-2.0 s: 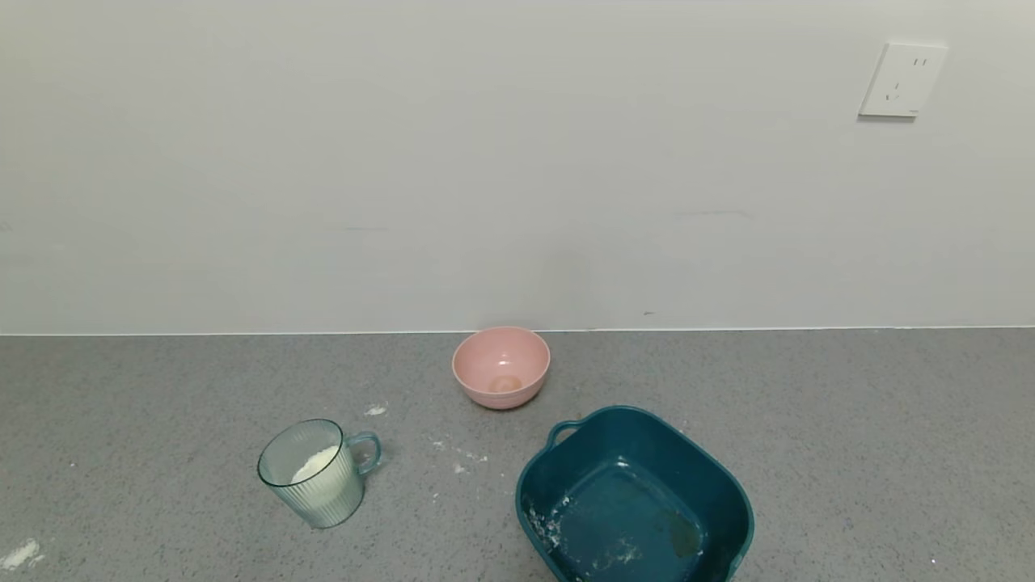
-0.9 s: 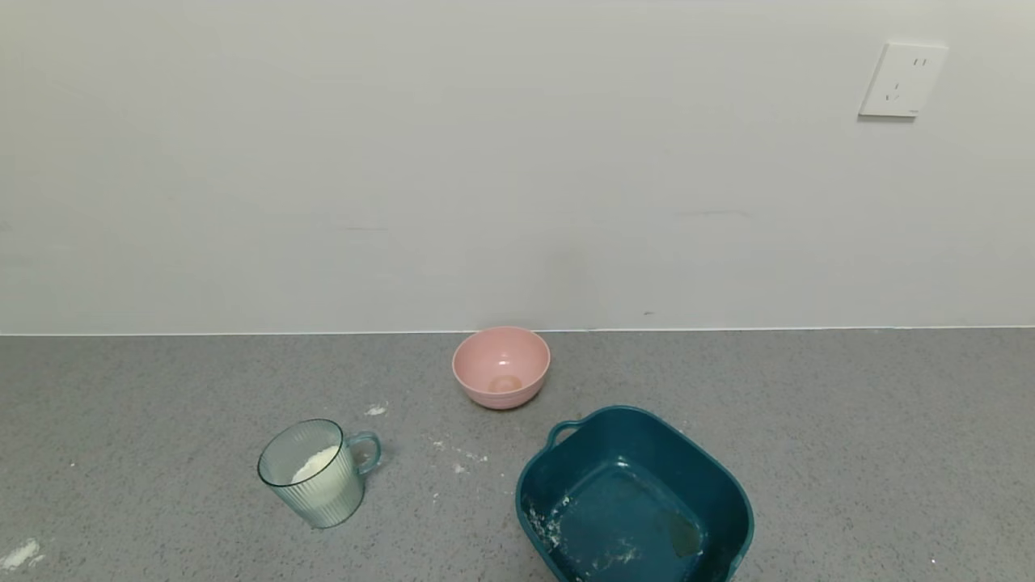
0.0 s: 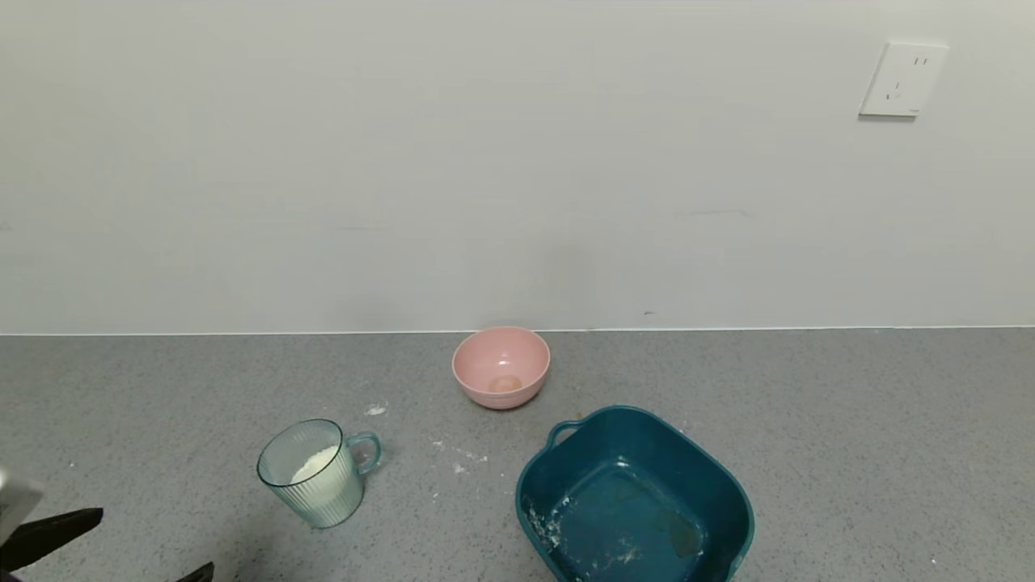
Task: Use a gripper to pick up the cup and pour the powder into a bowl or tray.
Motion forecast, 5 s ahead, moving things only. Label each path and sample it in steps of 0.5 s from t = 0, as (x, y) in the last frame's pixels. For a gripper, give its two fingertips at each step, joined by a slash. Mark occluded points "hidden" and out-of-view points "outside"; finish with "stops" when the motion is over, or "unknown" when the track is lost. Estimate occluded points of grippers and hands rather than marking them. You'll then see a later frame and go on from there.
robot's left gripper: (90, 513)/(203, 559) (158, 529)/(250, 577) (203, 530)/(286, 572) (230, 514)/(309, 551) (251, 504)/(328, 536) (272, 489)/(346, 516) (285, 492)/(358, 514) (285, 473)/(359, 491) (284, 474)/(358, 489) (281, 472)/(357, 484) (282, 463)/(357, 472)

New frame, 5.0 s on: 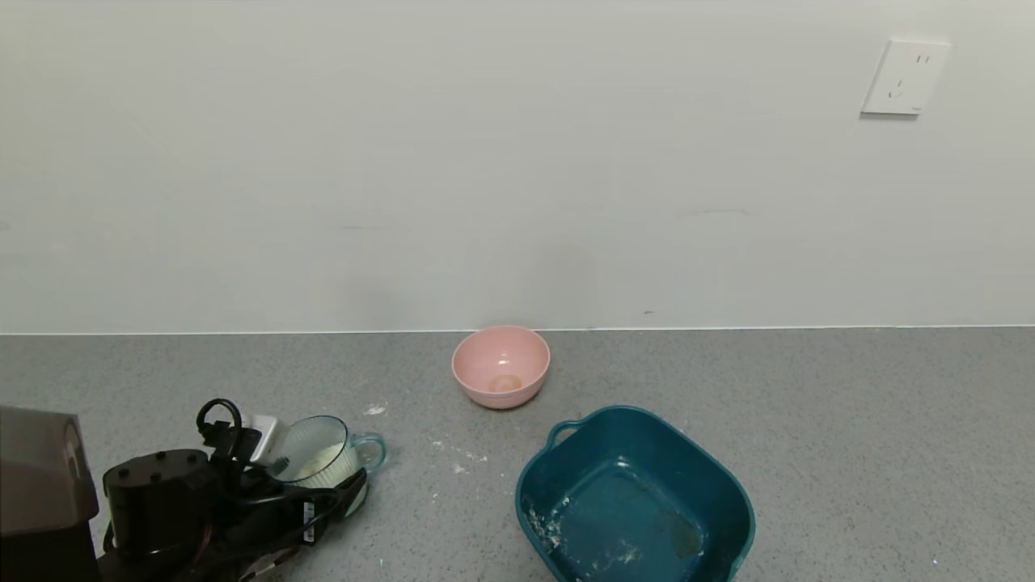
ribbed glass cup: (323, 469) (323, 469) (323, 467) (323, 465) (323, 438) (326, 405) (363, 345) (431, 323) (489, 319) (524, 344) (539, 356)
white powder: (332, 480) (332, 480) (332, 479) (332, 477) (332, 449) (334, 418) (369, 359) (430, 339) (484, 335) (513, 351) (524, 360)
robot's left gripper: (282, 463)/(357, 472) (284, 463)/(359, 472) (294, 466)/(351, 474) (294, 464)/(350, 471) (290, 426)/(347, 434) (296, 403)/(352, 412) (333, 334)/(391, 349) (393, 311)/(448, 341) (451, 301)/(497, 345) (487, 324)/(521, 375) (515, 322)/(532, 380)

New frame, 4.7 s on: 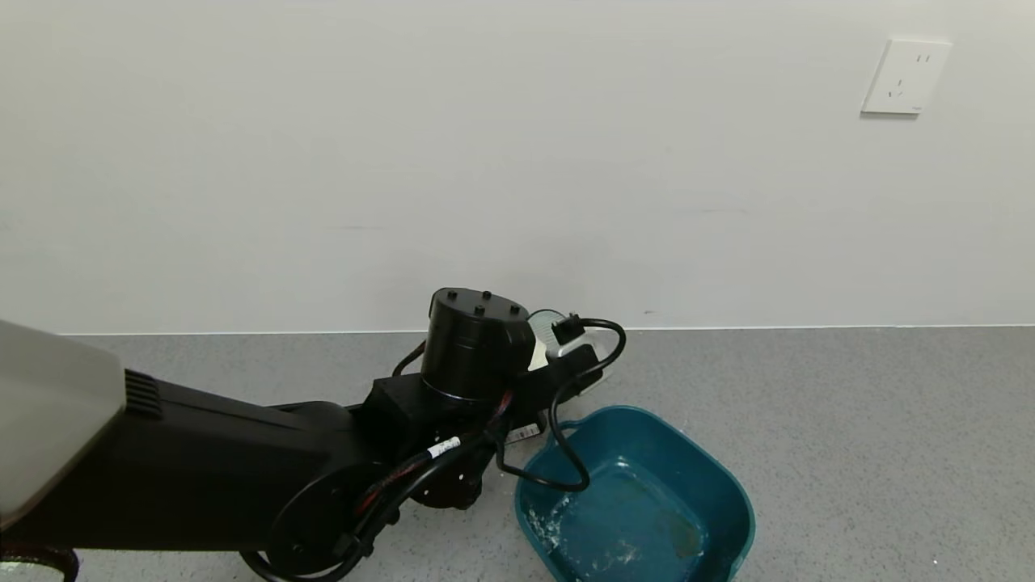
ribbed glass cup: (532, 352) (544, 359) (550, 371) (554, 384) (558, 393) (562, 397) (564, 397) (566, 396) (566, 401) (562, 407) (561, 412)
white powder: (519, 357) (528, 362) (532, 373) (535, 384) (539, 391) (543, 393) (546, 389) (548, 385) (549, 389) (547, 394) (547, 399)
robot's left gripper: (503, 324)/(530, 379) (521, 321)/(533, 381) (536, 334)/(540, 395) (547, 339)/(542, 399) (554, 345)/(543, 405) (563, 351)/(547, 409) (571, 358)/(548, 415) (574, 359)/(549, 415) (575, 363)/(545, 418) (574, 372)/(540, 425) (578, 377)/(542, 429)

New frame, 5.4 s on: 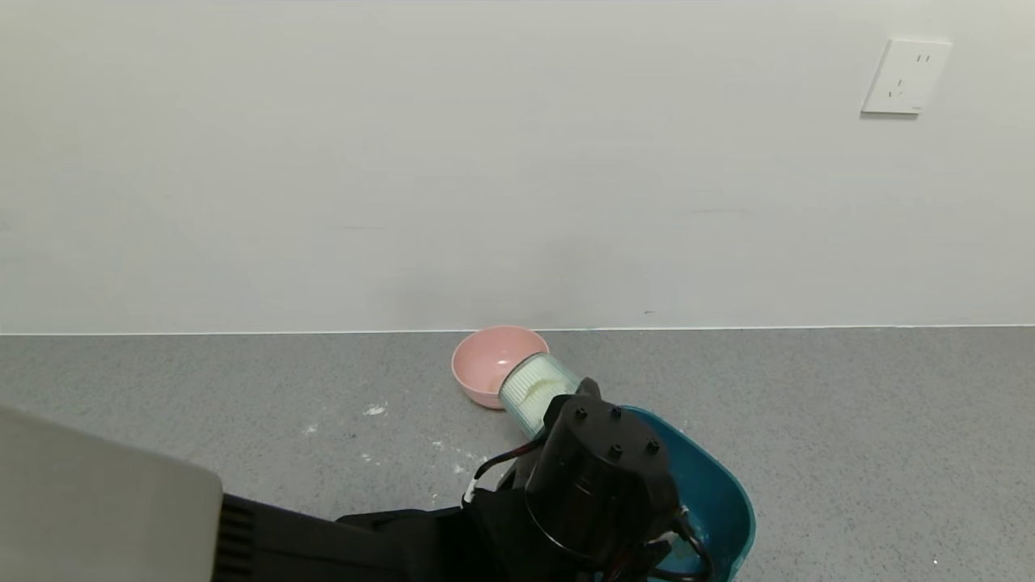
ribbed glass cup: (561, 415) (556, 420) (557, 421) (556, 416) (552, 407) (541, 406) (516, 400) (480, 377) (445, 354) (407, 348) (374, 362)
white powder: (548, 404) (551, 417) (566, 445) (594, 504) (616, 550) stops
robot's left gripper: (579, 382)/(541, 433) (572, 389)/(530, 439) (576, 389)/(535, 439) (573, 387)/(533, 438) (567, 380)/(534, 434) (543, 373)/(530, 433) (502, 357)/(508, 420) (434, 337)/(465, 390) (398, 339)/(443, 382) (375, 337)/(428, 367) (344, 356)/(395, 377)

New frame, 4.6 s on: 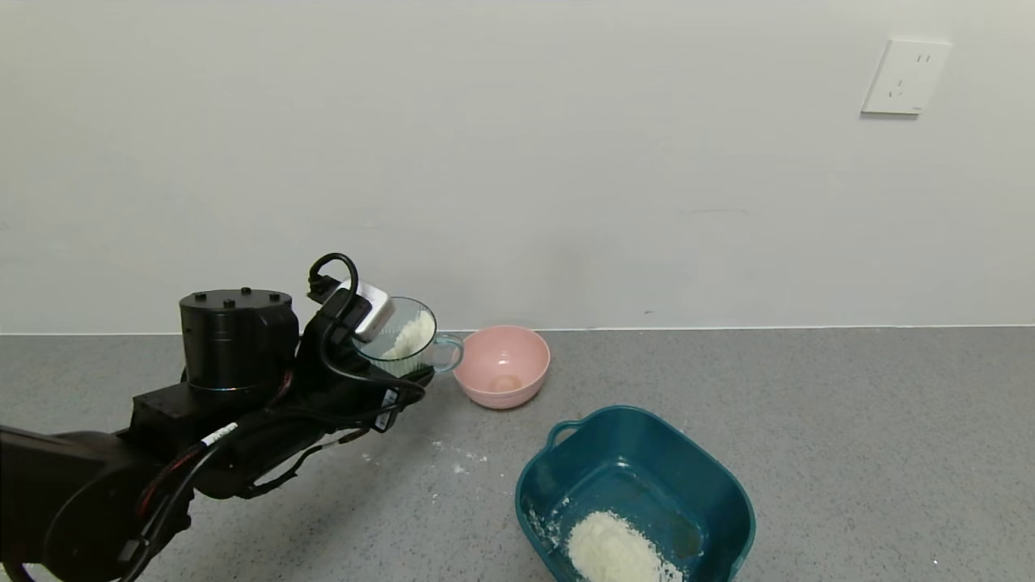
ribbed glass cup: (399, 348) (368, 366) (367, 352) (370, 355) (374, 369) (375, 374) stops
robot's left gripper: (367, 338)/(421, 366) (343, 358)/(392, 378) (344, 352)/(391, 365) (347, 351)/(391, 360) (353, 365)/(396, 372) (354, 371)/(396, 377) (347, 373)/(399, 381) (341, 378)/(398, 387) (312, 374)/(376, 384) (222, 343)/(310, 356) (34, 363)/(164, 378)

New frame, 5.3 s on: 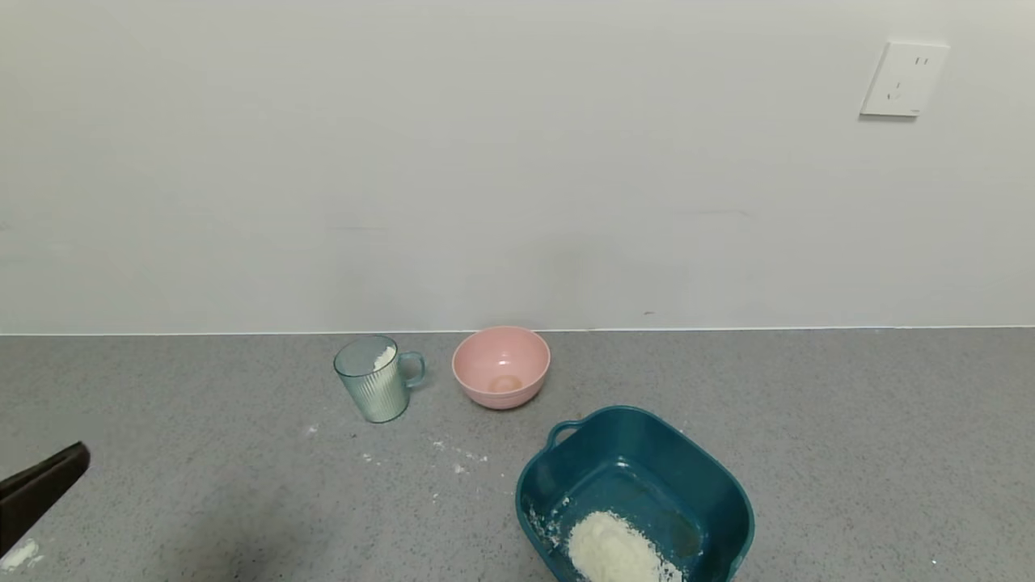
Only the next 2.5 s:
robot's left gripper: outside/(76, 436) outside outside outside outside outside

